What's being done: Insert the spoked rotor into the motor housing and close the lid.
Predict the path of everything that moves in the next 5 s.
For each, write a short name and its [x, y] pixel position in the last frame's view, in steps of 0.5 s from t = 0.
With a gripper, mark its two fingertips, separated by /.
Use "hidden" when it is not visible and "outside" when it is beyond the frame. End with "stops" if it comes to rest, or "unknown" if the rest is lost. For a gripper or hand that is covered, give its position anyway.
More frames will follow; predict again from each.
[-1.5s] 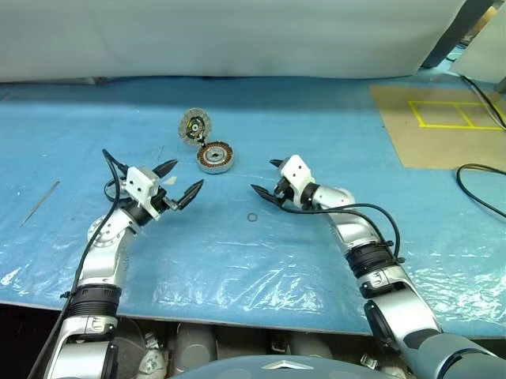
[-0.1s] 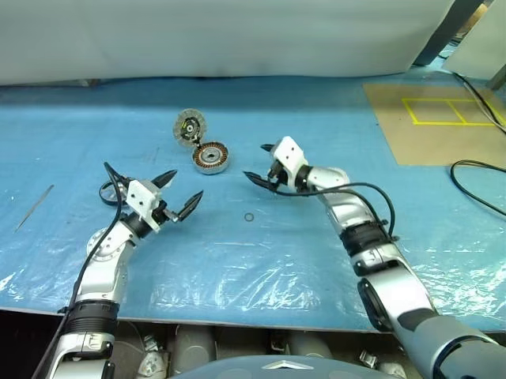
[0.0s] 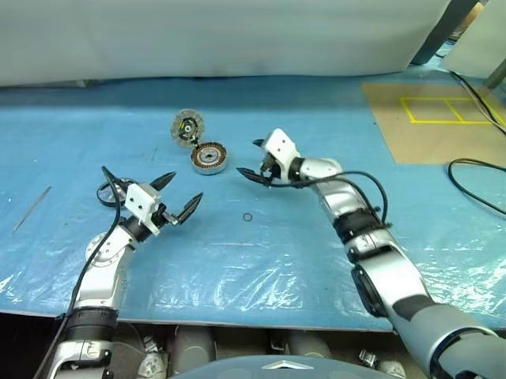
motor housing with copper coils: [209, 158] [209, 158] [209, 158] [211, 164] [213, 168] [214, 169] [212, 173] [211, 191] [208, 216] [205, 218] [205, 219]
round silver motor lid: [188, 128] [188, 128] [188, 128] [198, 130] [204, 132] [203, 134] [201, 140] [198, 156] [193, 178] stops
left gripper: [176, 172]/[202, 193] [168, 183]/[197, 201] [159, 194]/[191, 209] [161, 191]/[192, 207] [163, 189]/[193, 205] [162, 189]/[193, 206] [162, 192]/[193, 209] [160, 206]/[191, 225] [160, 214]/[191, 235] [167, 209]/[197, 231] [164, 213]/[193, 235]
right gripper: [252, 142]/[236, 168] [228, 151]/[222, 180] [205, 160]/[207, 192] [200, 157]/[200, 189] [200, 154]/[197, 186] [205, 157]/[203, 186] [207, 162]/[206, 189] [207, 180]/[205, 208] [205, 204]/[203, 232] [202, 204]/[199, 242] [218, 187]/[208, 218]

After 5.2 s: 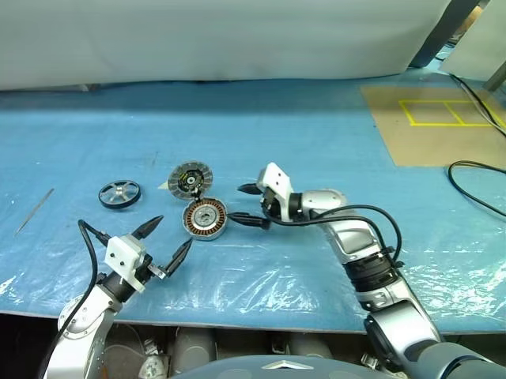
small ring washer: hidden hidden [247, 217] [236, 217] [217, 217] [202, 216] [203, 216] [204, 216] [203, 216] [202, 217] [201, 220]
right gripper: [237, 189]/[226, 215] [242, 199]/[234, 218] [246, 210]/[242, 220] [235, 212]/[232, 220] [216, 211]/[214, 220] [201, 211]/[199, 219] [201, 210]/[200, 220] [203, 204]/[200, 222] [202, 203]/[199, 217] [200, 213]/[200, 216] [196, 217]/[196, 221]

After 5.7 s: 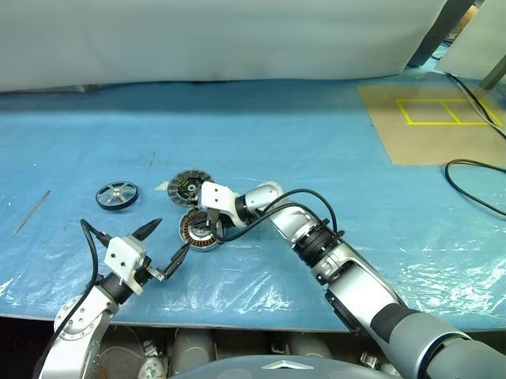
motor housing with copper coils: [202, 229] [202, 229] [202, 229] [202, 229] [202, 229] [203, 228] [202, 229] [203, 229] [206, 228] [208, 227] [211, 226]
round silver motor lid: [191, 188] [191, 188] [191, 189] [192, 187] [192, 187] [193, 187] [192, 188] [193, 187] [197, 186] [199, 185] [203, 184]
small ring washer: [201, 226] [201, 226] [201, 226] [201, 226] [202, 226] hidden [202, 226] [203, 226] [206, 225] [208, 225] [211, 224]
spoked rotor: [118, 195] [118, 195] [118, 195] [118, 195] [118, 195] [118, 195] [118, 195] [119, 194] [122, 192] [124, 191] [127, 189]
left gripper: [162, 219]/[191, 242] [163, 215]/[192, 238] [164, 215]/[192, 239] [161, 212]/[190, 236] [162, 212]/[190, 236] [162, 212]/[189, 236] [161, 209]/[189, 232] [146, 195]/[169, 217] [120, 173]/[135, 191] [110, 165]/[120, 181] [121, 175]/[128, 191]
right gripper: [190, 222]/[190, 225] [188, 220]/[188, 223] [191, 225]/[191, 228] [186, 216]/[186, 220] [195, 224]/[195, 227] [193, 227]/[193, 230] [197, 225]/[197, 228] [201, 223]/[201, 226] [210, 219]/[210, 222] [220, 214]/[220, 217] [230, 213]/[230, 216]

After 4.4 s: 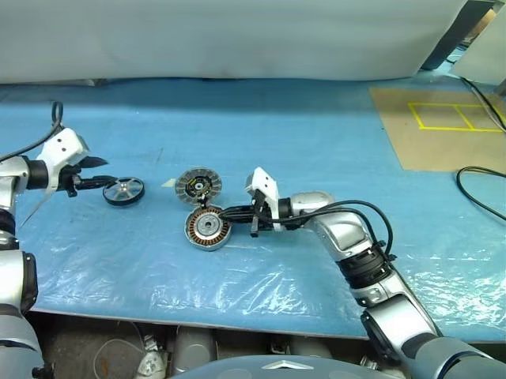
round silver motor lid: [198, 186] [202, 184] [203, 184] [203, 184] [203, 184] [199, 184] [192, 186] [184, 188] [193, 181] [192, 184] [190, 186]
spoked rotor: [123, 191] [126, 189] [128, 190] [133, 197] [164, 201] [199, 209] [200, 214] [202, 219] [210, 218] stops
left gripper: [108, 163]/[119, 179] [119, 173]/[126, 189] [124, 179]/[129, 193] [129, 189]/[133, 201] [158, 195]/[163, 206] [191, 204]/[196, 217] [191, 208]/[198, 222] [192, 213]/[199, 227] [191, 210]/[204, 228] [200, 211]/[205, 219] [209, 215]/[212, 219]
right gripper: [218, 214]/[218, 217] [228, 213]/[228, 216] [233, 211]/[233, 214] [234, 203]/[234, 206] [242, 199]/[242, 202] [251, 203]/[251, 206] [251, 206]/[251, 209] [251, 209]/[251, 211] [251, 209]/[251, 212] [247, 204]/[247, 207] [244, 207]/[244, 210]

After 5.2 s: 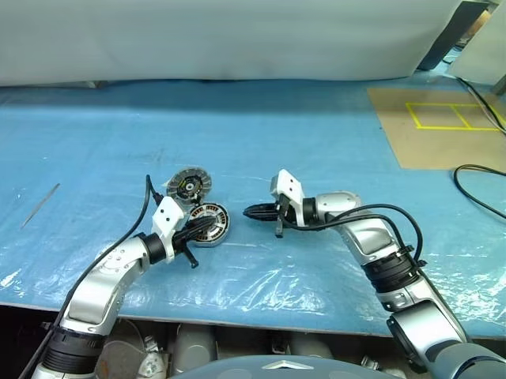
round silver motor lid: [189, 186] [189, 186] [191, 186] [195, 194] [207, 224] [204, 224] [201, 225] [200, 226] [200, 227] [203, 226] [208, 224]
left gripper: [213, 218]/[216, 221] [188, 201]/[191, 203] [164, 161]/[167, 163] [202, 162]/[203, 165] [207, 208]/[208, 211] [189, 220]/[191, 222] [172, 233]/[175, 235] [167, 244]/[169, 246] [175, 246]/[177, 249] [178, 247]/[180, 250] [181, 248]/[183, 250]
right gripper: [243, 211]/[243, 214] [239, 214]/[239, 217] [238, 216]/[238, 219] [240, 216]/[240, 219] [235, 205]/[234, 211] [211, 200]/[205, 222] [190, 203]/[183, 236] [191, 208]/[187, 243] [195, 210]/[191, 238] [197, 209]/[195, 238] [201, 208]/[201, 237]

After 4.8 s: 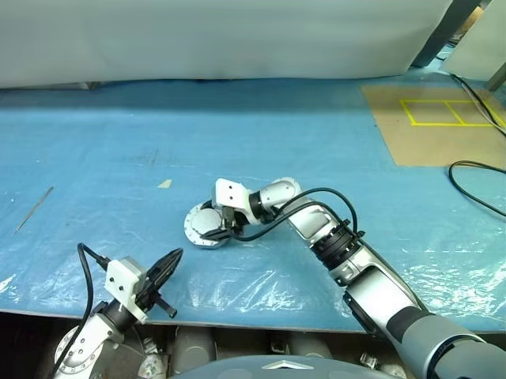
motor housing with copper coils: [208, 227] [210, 227] [210, 226] [210, 225] [211, 225] [211, 226] [212, 226] [210, 228] [204, 226] [201, 215] [201, 191]
round silver motor lid: [207, 224] [210, 223] [210, 223] [210, 222] [210, 222] [210, 223] [212, 223] [210, 225] [204, 222] [200, 210] [201, 186]
left gripper: [180, 248]/[183, 250] [181, 248]/[183, 250] [185, 237]/[188, 239] [190, 226]/[192, 228] [200, 213]/[202, 215] [206, 214]/[207, 216] [210, 213]/[212, 216] [210, 213]/[212, 216] [196, 210]/[198, 213] [178, 200]/[181, 203] [164, 189]/[167, 192]
right gripper: [201, 208]/[200, 237] [202, 208]/[203, 236] [202, 207]/[203, 235] [202, 207]/[202, 235] [204, 204]/[203, 233] [207, 198]/[203, 230] [230, 205]/[220, 227] [220, 224]/[213, 231] [210, 217]/[215, 225] [212, 204]/[218, 214] [218, 182]/[222, 192]

